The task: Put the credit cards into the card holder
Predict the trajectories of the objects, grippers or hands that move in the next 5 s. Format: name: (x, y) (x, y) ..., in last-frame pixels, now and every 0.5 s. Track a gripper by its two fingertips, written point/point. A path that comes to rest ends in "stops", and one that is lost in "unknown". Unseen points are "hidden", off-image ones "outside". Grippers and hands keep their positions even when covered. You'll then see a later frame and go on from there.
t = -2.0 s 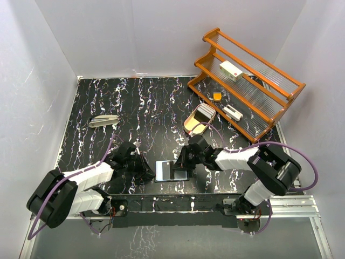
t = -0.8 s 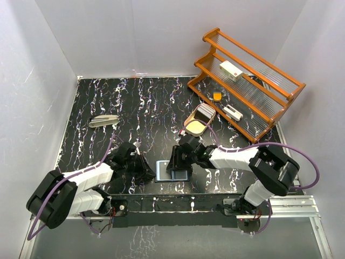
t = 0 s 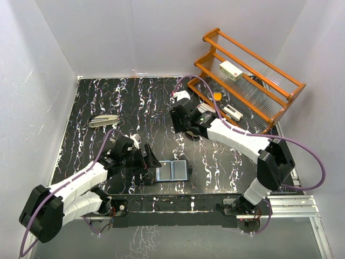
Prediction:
black credit card: hidden hidden hidden hidden hidden hidden hidden hidden hidden (189, 131) (179, 145)
robot's left gripper: (148, 171)/(161, 165) (146, 164)/(161, 160) (145, 165)/(160, 161) (145, 165)/(160, 161) (145, 166)/(160, 162) (145, 166)/(160, 161) (145, 166)/(160, 162) (146, 168)/(160, 163) (148, 169)/(161, 163) (154, 163)/(163, 157) (162, 151)/(167, 147)
robot's right gripper: (177, 127)/(185, 124) (192, 122)/(203, 117) (199, 115)/(211, 109) (203, 118)/(212, 112) (206, 116)/(212, 112) (207, 114)/(211, 111) (207, 116)/(209, 114) (205, 118)/(206, 117) (201, 120)/(202, 120) (192, 135)/(193, 135) (181, 147)/(181, 147)

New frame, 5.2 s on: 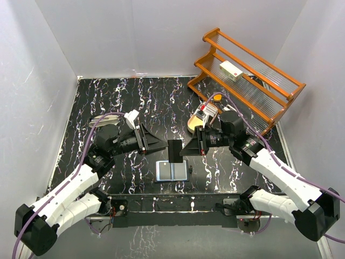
black credit card: (175, 151) (174, 155) (174, 156) (172, 158) (169, 160) (168, 164) (168, 168) (168, 171) stops
robot's left gripper: (165, 147)/(168, 144) (167, 147)/(167, 146) (167, 148)/(167, 147) (166, 152)/(167, 152) (163, 153)/(163, 152) (160, 159)/(160, 159) (163, 161)/(164, 161) (165, 163)/(165, 163) (163, 165)/(163, 164) stops
robot's right gripper: (179, 153)/(180, 153) (179, 157)/(179, 156) (178, 158)/(178, 158) (179, 157)/(182, 156) (185, 156)/(191, 157) (187, 163)/(196, 163) (186, 168)/(193, 168) (189, 168)/(192, 168) stops

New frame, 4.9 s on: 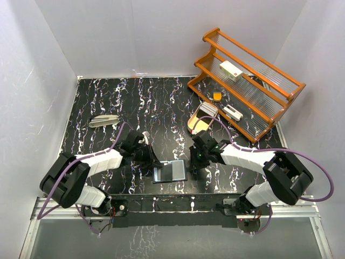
open card holder with clear pockets: (170, 171) (169, 171) (167, 172) (166, 172) (165, 172) (165, 174) (166, 176) (166, 177) (165, 177) (167, 177) (169, 175)
dark credit card with chip: (163, 172) (162, 171) (161, 171) (160, 171) (159, 171) (159, 173) (159, 177) (159, 178) (159, 179) (161, 178) (162, 175)
black credit card: (167, 172) (166, 172) (165, 172) (162, 171) (161, 172) (162, 176) (163, 180) (162, 181) (163, 182) (164, 182) (166, 179)
robot's left gripper: (161, 166)/(162, 165) (163, 163)/(164, 163) (164, 163)/(165, 163) (162, 161)/(163, 160) (160, 164)/(161, 164) (162, 166)/(165, 163) (163, 170)/(166, 169) (162, 172)/(165, 170) (156, 169)/(162, 166) (150, 178)/(156, 175) (157, 170)/(160, 168)
robot's right gripper: (190, 169)/(191, 169) (189, 170)/(190, 170) (188, 171)/(189, 171) (187, 171)/(188, 171) (184, 171)/(186, 171) (184, 170)/(186, 171) (184, 170)/(186, 171) (184, 168)/(187, 168) (178, 166)/(183, 166) (175, 171)/(180, 171) (177, 166)/(180, 166)

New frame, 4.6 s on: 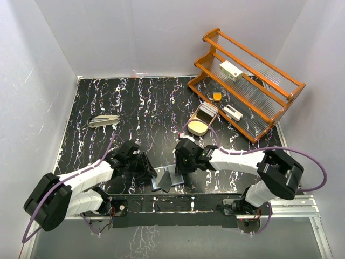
open card holder with clear pockets: (168, 177) (169, 174) (171, 171) stops
dark credit card with chip: (161, 178) (163, 174) (164, 170) stops
black credit card: (164, 182) (166, 179) (168, 175) (168, 175) (169, 175) (169, 175) (169, 175) (169, 175) (169, 175) (168, 173) (164, 171)
robot's left gripper: (152, 177)/(156, 174) (156, 166)/(160, 163) (156, 165)/(162, 162) (161, 173)/(167, 169) (163, 174)/(168, 170) (157, 179)/(163, 174) (156, 183)/(161, 176) (158, 183)/(162, 176) (163, 182)/(166, 177) (166, 179)/(167, 178) (160, 176)/(160, 175)

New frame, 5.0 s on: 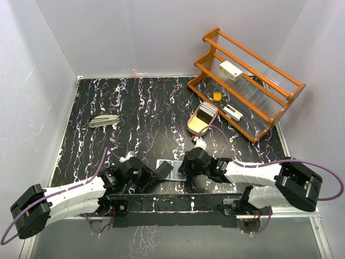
black credit card: (163, 170) (161, 170) (165, 164) (169, 159) (172, 155) (173, 153) (175, 154) (178, 156) (178, 162) (176, 171) (173, 173)
robot's left gripper: (160, 176)/(160, 175) (160, 172)/(161, 172) (165, 165)/(166, 164) (167, 164)/(168, 163) (170, 163)/(171, 163) (171, 166)/(173, 162) (165, 171)/(170, 165) (165, 172)/(170, 168) (162, 172)/(168, 172) (167, 167)/(173, 169) (172, 168)/(172, 168)
robot's right gripper: (179, 170)/(182, 170) (172, 161)/(178, 162) (173, 158)/(178, 163) (173, 157)/(177, 163) (175, 156)/(177, 159) (177, 155)/(178, 156) (175, 161)/(176, 162) (179, 163)/(179, 164) (180, 170)/(181, 169) (178, 178)/(178, 177) (178, 180)/(178, 180)

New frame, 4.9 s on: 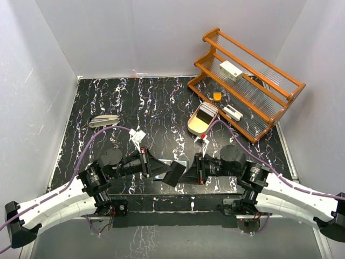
black credit card: (174, 174) (168, 170) (163, 172) (162, 165) (166, 165) (167, 167) stops
robot's left gripper: (172, 168)/(172, 168) (165, 164)/(165, 164) (160, 166)/(160, 165) (158, 160)/(159, 160) (164, 160)/(164, 160) (165, 162)/(165, 162) (165, 163)/(165, 163) (165, 164)/(165, 164) (166, 164)/(166, 164) stops
robot's right gripper: (178, 180)/(178, 180) (179, 175)/(182, 173) (187, 163)/(195, 164) (186, 166)/(195, 166) (187, 165)/(196, 165) (189, 166)/(193, 166) (190, 168)/(194, 168) (190, 169)/(193, 169) stops

